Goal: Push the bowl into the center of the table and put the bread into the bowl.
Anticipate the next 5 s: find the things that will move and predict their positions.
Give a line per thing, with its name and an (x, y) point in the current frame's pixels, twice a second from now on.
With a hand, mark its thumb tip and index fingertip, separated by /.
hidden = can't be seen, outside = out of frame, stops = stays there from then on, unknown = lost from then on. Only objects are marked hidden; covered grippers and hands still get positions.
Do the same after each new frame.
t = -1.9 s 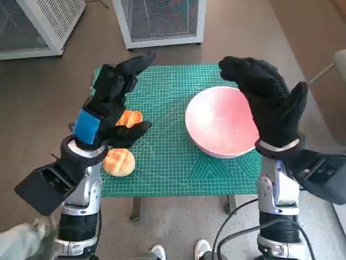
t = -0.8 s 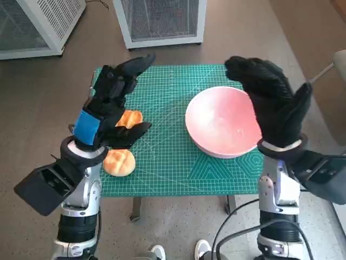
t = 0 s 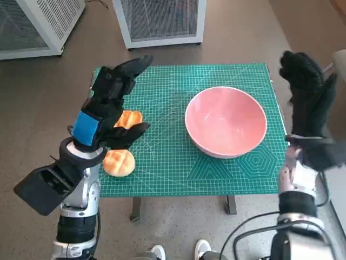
pink bowl: (226, 122) (226, 122) (226, 122) (221, 123) (204, 125) (192, 128) (188, 129) stops
left robot hand: (149, 125)/(152, 57) (149, 125)/(151, 56) (149, 125)/(150, 55) (148, 126)/(148, 57) (141, 130)/(142, 62) (135, 131)/(134, 65) (133, 131)/(131, 65) (132, 128)/(129, 63) (130, 125)/(126, 61) (127, 124)/(124, 60) (120, 124)/(123, 65)
right robot hand: (335, 75)/(287, 54) (330, 87)/(302, 79) (310, 98)/(285, 94) (291, 99)/(266, 98) (275, 94)/(250, 92) (259, 89)/(236, 88) (255, 85)/(231, 85) (275, 84)/(236, 74) (300, 84)/(242, 62) (322, 85)/(248, 53) (325, 86)/(248, 55)

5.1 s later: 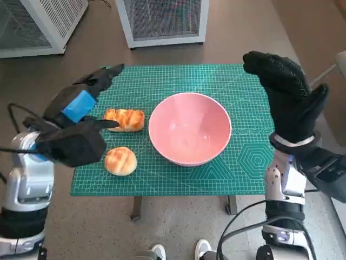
long ridged bread: (122, 121) (122, 121) (122, 121) (122, 121) (122, 121) (122, 121) (123, 116) (128, 88) (148, 84) (181, 110) (196, 120)
left robot hand: (119, 124)/(123, 66) (114, 126)/(124, 75) (114, 130)/(126, 88) (121, 137)/(130, 100) (124, 140)/(133, 106) (124, 139)/(134, 108) (124, 131)/(135, 105) (124, 101)/(139, 74) (142, 99)/(162, 67) (168, 120)/(197, 94) (168, 137)/(203, 103)
right robot hand: (325, 86)/(248, 55) (327, 87)/(250, 55) (326, 87)/(250, 56) (327, 87)/(250, 56) (328, 88)/(251, 56) (331, 89)/(251, 57) (333, 91)/(252, 59) (331, 91)/(250, 60) (331, 92)/(250, 60) (330, 94)/(249, 64) (333, 98)/(251, 67)

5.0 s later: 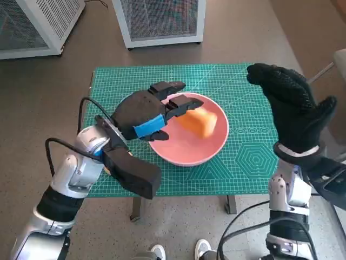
long ridged bread: (196, 120) (191, 132) (191, 134) (190, 137) stops
round bread bun: (119, 162) (119, 162) (119, 162) (119, 162) (119, 162) (119, 162) (119, 162) (118, 161) (112, 156) (121, 140) (132, 121)
left robot hand: (168, 137)/(203, 103) (162, 145)/(192, 99) (140, 158)/(167, 109) (119, 170)/(142, 119) (103, 180)/(123, 127) (114, 182)/(133, 136) (119, 180)/(140, 142) (118, 176)/(139, 150) (114, 171)/(130, 151) (122, 155)/(138, 136) (134, 135)/(150, 116)
right robot hand: (333, 98)/(251, 67) (330, 100)/(248, 69) (328, 102)/(247, 71) (327, 104)/(246, 73) (326, 105)/(244, 75) (325, 105)/(244, 76) (325, 106)/(245, 78) (325, 107)/(246, 79) (324, 109)/(246, 80) (323, 108)/(245, 81) (321, 107)/(243, 80)

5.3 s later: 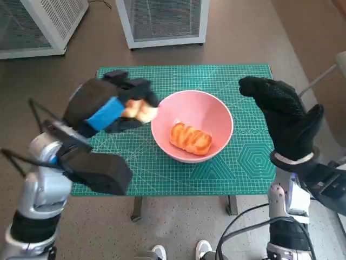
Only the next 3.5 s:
round bread bun: (139, 109) (182, 114) (193, 121) (191, 126) (194, 124) (196, 120) (194, 120) (192, 119)
left robot hand: (141, 123)/(157, 105) (181, 127)/(199, 112) (192, 133)/(210, 121) (190, 137)/(213, 115) (179, 132)/(196, 88) (168, 122)/(172, 59) (159, 114)/(151, 38) (155, 113)/(148, 38)
right robot hand: (321, 106)/(243, 80) (321, 107)/(243, 81) (323, 109)/(245, 82) (320, 108)/(244, 81) (317, 103)/(241, 76) (317, 95)/(239, 67) (319, 85)/(239, 54) (319, 79)/(237, 46)

